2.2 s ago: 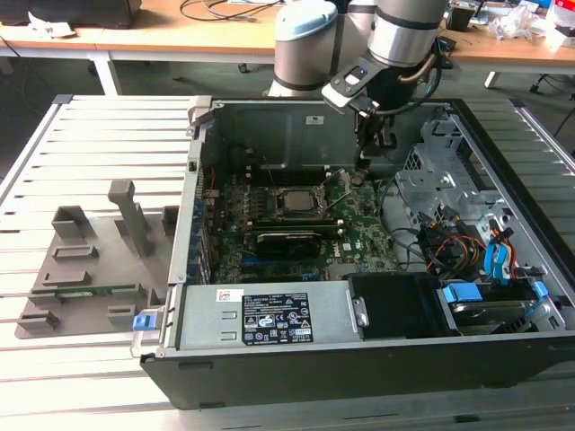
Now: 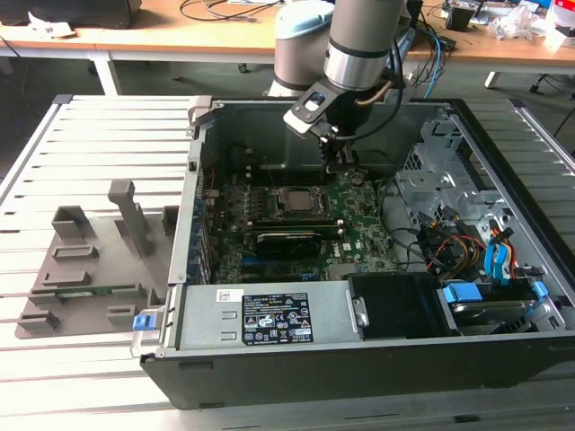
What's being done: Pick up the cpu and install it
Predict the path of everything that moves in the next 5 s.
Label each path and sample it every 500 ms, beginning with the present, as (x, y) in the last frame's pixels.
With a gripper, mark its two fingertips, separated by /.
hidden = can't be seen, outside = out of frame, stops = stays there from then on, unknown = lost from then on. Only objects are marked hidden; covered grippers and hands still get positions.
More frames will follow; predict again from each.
metal CPU socket load plate: (326, 187) (322, 187) (317, 187) (313, 188) (308, 190) (305, 193) (303, 195) (302, 197) stops
gripper: (326, 180)/(326, 180) (318, 181)/(318, 180) (313, 181)/(313, 181) (306, 181)/(306, 181) (299, 186)/(299, 186) (295, 189)/(295, 189) (293, 191)/(293, 191) (291, 195)/(291, 194) (289, 199)/(289, 199) stops

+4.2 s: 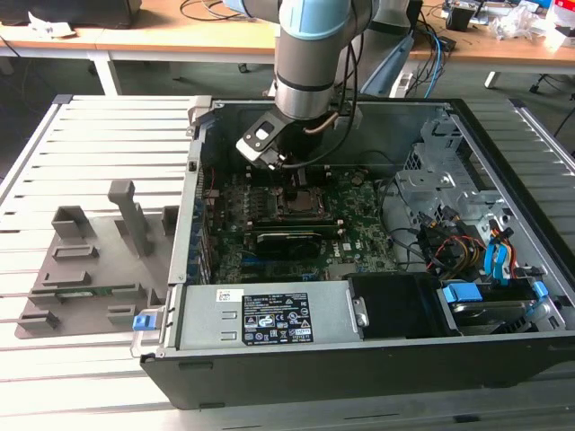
gripper: (289, 200)/(289, 199) (289, 201)/(289, 201) (289, 199)/(289, 198) (297, 198)/(297, 198) (307, 198)/(307, 198) (312, 193)/(312, 193) (314, 179)/(314, 179) (315, 180)/(314, 179) (315, 175)/(315, 175) (316, 170)/(316, 170) (316, 170)/(316, 169)

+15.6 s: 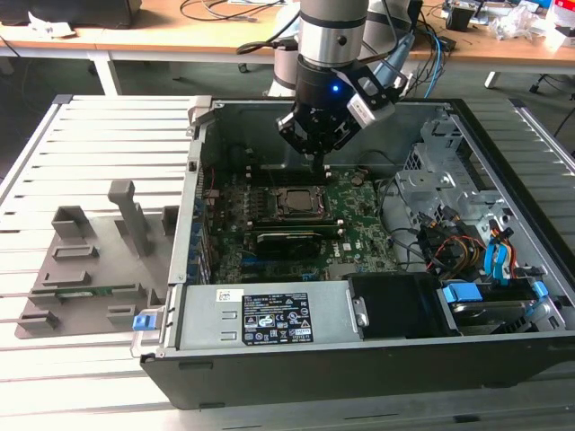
gripper: (316, 171)/(315, 171) (315, 170)/(315, 170) (315, 170)/(314, 170) (315, 170)/(314, 170) (306, 171)/(306, 171) (294, 171)/(294, 171) (270, 168)/(270, 168) (258, 166)/(258, 166) (257, 164)/(256, 164) (259, 164)/(258, 164) (263, 164)/(263, 164)

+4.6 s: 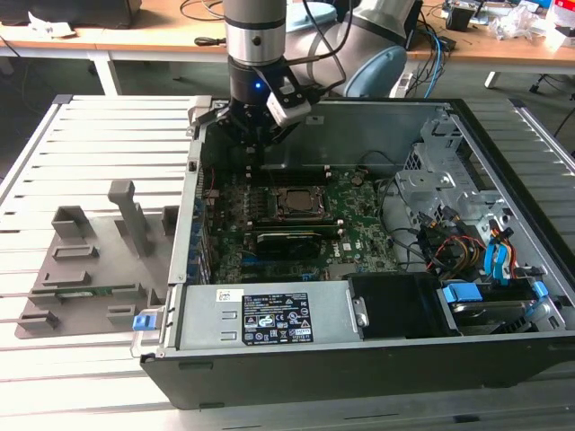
thin metal socket lever: (270, 174) (276, 176) (282, 177) (288, 178) (294, 180) stops
gripper: (260, 164)/(260, 164) (265, 164)/(264, 164) (270, 164)/(269, 164) (276, 164)/(276, 164) (281, 164)/(281, 164) (282, 165)/(281, 165) (282, 168)/(281, 168) (281, 172)/(281, 173) stops

